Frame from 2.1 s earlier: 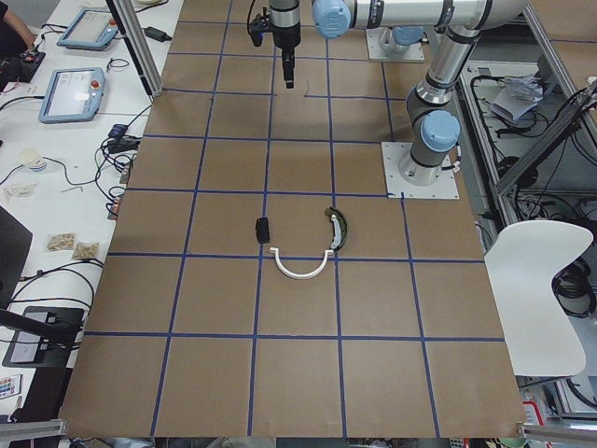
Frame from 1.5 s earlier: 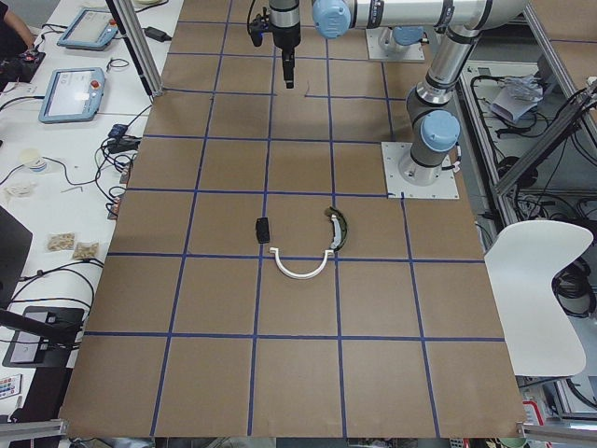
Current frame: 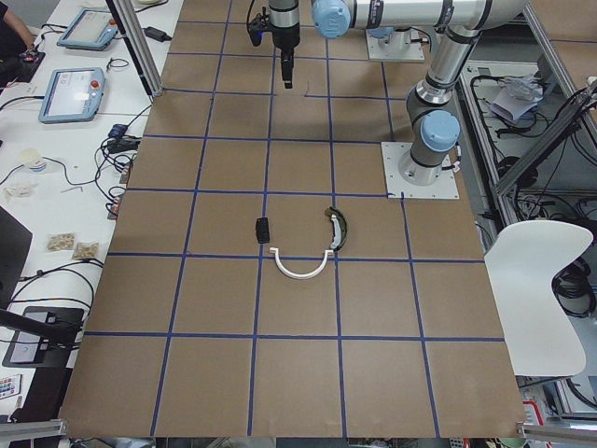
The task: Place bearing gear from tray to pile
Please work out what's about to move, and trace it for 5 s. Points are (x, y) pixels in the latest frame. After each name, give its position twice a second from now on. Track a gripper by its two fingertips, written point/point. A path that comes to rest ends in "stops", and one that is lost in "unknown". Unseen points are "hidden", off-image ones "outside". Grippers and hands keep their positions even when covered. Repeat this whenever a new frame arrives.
small black bearing gear: hidden hidden hidden hidden hidden hidden hidden hidden hidden (274, 84) (278, 97)
robot's right gripper: outside outside outside outside outside outside outside (247, 1)/outside (252, 48)/(253, 46) (276, 86)/(276, 84) (277, 92)/(277, 89)

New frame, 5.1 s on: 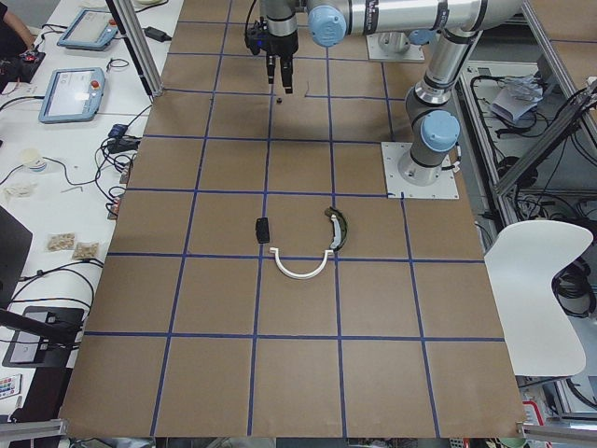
small black bearing gear: (279, 100) (279, 100) (279, 100) (279, 100) (279, 100) (279, 100) (279, 100) (278, 100) (271, 102) (264, 104) (258, 123)
robot's left gripper: (290, 94)/(290, 75) (280, 98)/(281, 79) (267, 94)/(271, 77) (266, 100)/(272, 85) (269, 105)/(276, 91) (273, 107)/(280, 93) (275, 106)/(282, 91) (277, 106)/(281, 98) (277, 104)/(280, 99) (270, 101)/(272, 97) (253, 124)/(255, 119)
robot's right gripper: (272, 84)/(272, 80) (258, 21)/(257, 11) outside outside outside outside outside outside outside outside (256, 20)/(257, 17)

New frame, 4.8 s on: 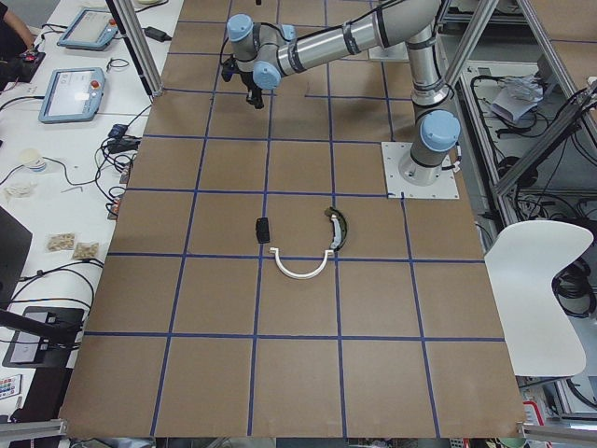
small black bearing gear: (259, 105) (255, 160) (267, 190) (282, 218) (291, 236) (294, 241) stops
small black bearing gear: hidden (260, 59) (266, 75) (272, 93) (276, 104) stops
robot's left gripper: (258, 111)/(259, 107) (254, 159)/(255, 153) (276, 204)/(275, 198) (287, 227)/(287, 221) (293, 236)/(293, 229) (295, 241)/(294, 223) (293, 242)/(291, 217) (291, 237)/(290, 219) (272, 208)/(273, 186) (260, 149)/(264, 130) (263, 115)/(270, 99)
robot's right gripper: (258, 6)/(258, 4) (259, 52)/(261, 50) (273, 94)/(276, 92) (264, 77)/(271, 69) (264, 8)/outside outside outside outside stops

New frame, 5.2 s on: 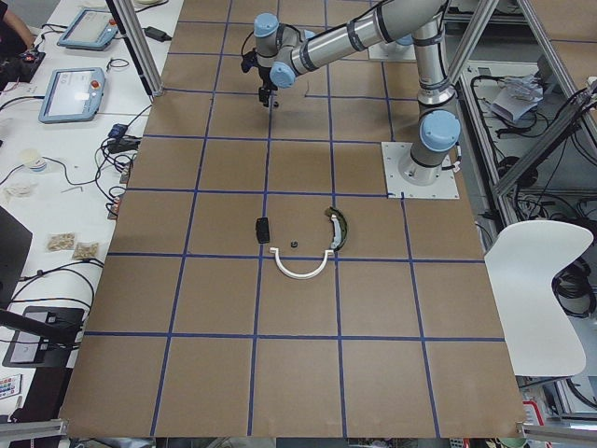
small black bearing gear: (276, 104) (276, 104) (276, 104) (275, 103) (272, 103) (266, 136) (259, 174) (269, 213) (279, 234) (280, 238) (281, 243)
robot's left gripper: (267, 107)/(275, 92) (270, 107)/(279, 93) (270, 110)/(279, 96) (273, 108)/(277, 103) (271, 106)/(273, 102) (255, 124)/(256, 120) (255, 177)/(255, 171) (275, 218)/(275, 212) (285, 232)/(285, 226) (286, 234)/(287, 228) (289, 240)/(289, 227)

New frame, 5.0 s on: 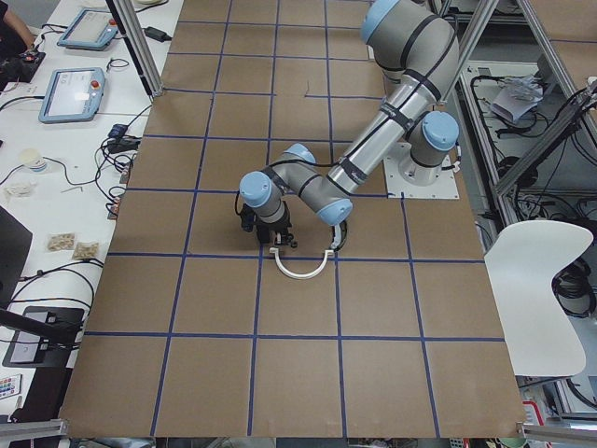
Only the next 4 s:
robot's left gripper: (289, 240)/(289, 228) (288, 243)/(289, 223) (287, 244)/(288, 219) (289, 241)/(289, 222) (287, 239)/(288, 214) (269, 210)/(275, 187) (258, 150)/(263, 130) (270, 106)/(274, 86) (278, 99)/(281, 79)

